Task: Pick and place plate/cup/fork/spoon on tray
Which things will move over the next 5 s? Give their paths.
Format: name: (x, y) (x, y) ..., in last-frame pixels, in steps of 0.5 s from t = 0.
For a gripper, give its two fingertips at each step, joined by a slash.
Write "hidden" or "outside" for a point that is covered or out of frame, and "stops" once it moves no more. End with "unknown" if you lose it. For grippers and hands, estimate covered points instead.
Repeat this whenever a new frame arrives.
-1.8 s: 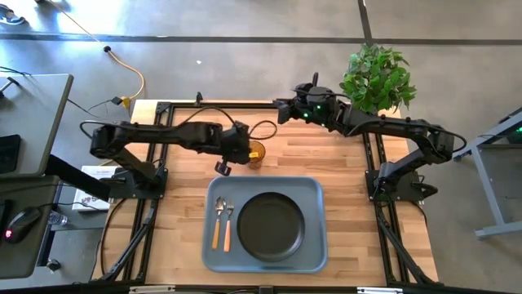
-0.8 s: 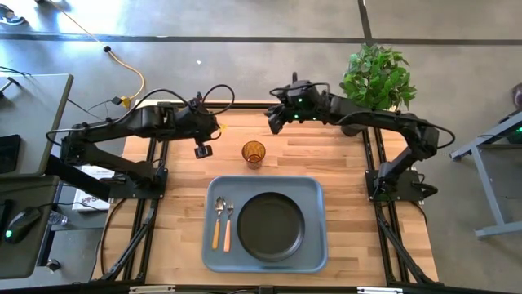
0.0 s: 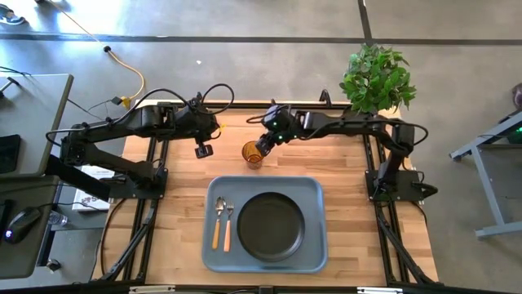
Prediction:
amber translucent cup: (254, 154) (254, 154) (257, 154) (257, 157) (257, 157) (256, 154) (261, 155) (275, 165) (292, 171) (306, 181) (309, 188)
robot's right gripper: (257, 143)/(262, 139) (259, 149)/(264, 145) (261, 150)/(264, 148) (263, 149)/(263, 149) (263, 149)/(263, 149) (263, 148)/(263, 148) (266, 144)/(266, 144) (279, 157)/(279, 157) (296, 163)/(296, 163) (315, 171)/(315, 171) (318, 180)/(318, 180)

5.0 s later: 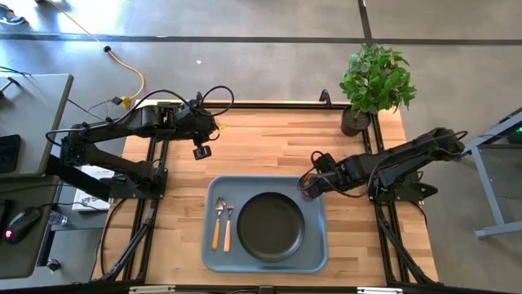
robot's left gripper: (210, 127)/(211, 131) (210, 127)/(212, 131) (210, 126)/(211, 131) (210, 126)/(211, 131) (210, 126)/(211, 131) (210, 126)/(211, 131) (211, 129)/(212, 134) (211, 136)/(213, 141) (206, 147)/(207, 151) (197, 154)/(198, 158) (206, 168)/(205, 172)
robot's right gripper: (318, 180)/(318, 180) (316, 181)/(316, 181) (317, 182)/(317, 182) (318, 183)/(318, 183) (315, 184)/(318, 182) (314, 184)/(318, 182) (315, 175)/(319, 174) (313, 148)/(316, 146) (310, 129)/(312, 126) (311, 120)/(313, 118) (308, 126)/(310, 124)

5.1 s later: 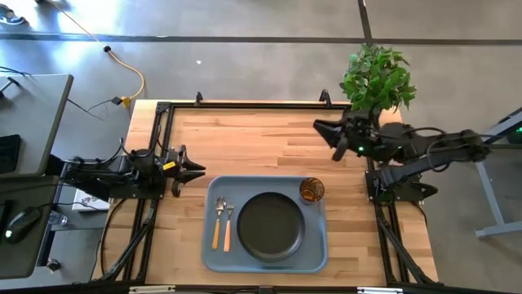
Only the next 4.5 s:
robot's right gripper: (312, 124)/(314, 122) (351, 125)/(352, 121) (340, 162)/(339, 158) (334, 176)/(333, 172) (331, 180)/(330, 177) stops

